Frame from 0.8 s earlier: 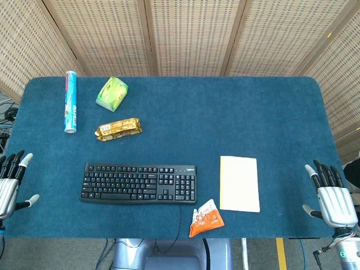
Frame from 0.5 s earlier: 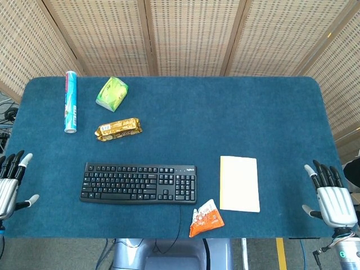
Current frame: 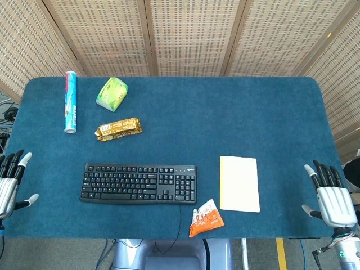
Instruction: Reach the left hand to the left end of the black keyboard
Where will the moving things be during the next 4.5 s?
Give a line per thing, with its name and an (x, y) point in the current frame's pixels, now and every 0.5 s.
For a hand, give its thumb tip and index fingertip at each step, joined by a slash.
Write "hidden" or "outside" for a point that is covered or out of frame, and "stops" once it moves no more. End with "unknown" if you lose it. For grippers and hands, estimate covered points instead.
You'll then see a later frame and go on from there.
left robot hand: (37, 195)/(30, 154) (38, 196)/(32, 155) (39, 185)/(34, 149) (53, 181)/(62, 154) (73, 185)/(85, 159) (91, 191)/(103, 165) (96, 193)/(105, 168) stops

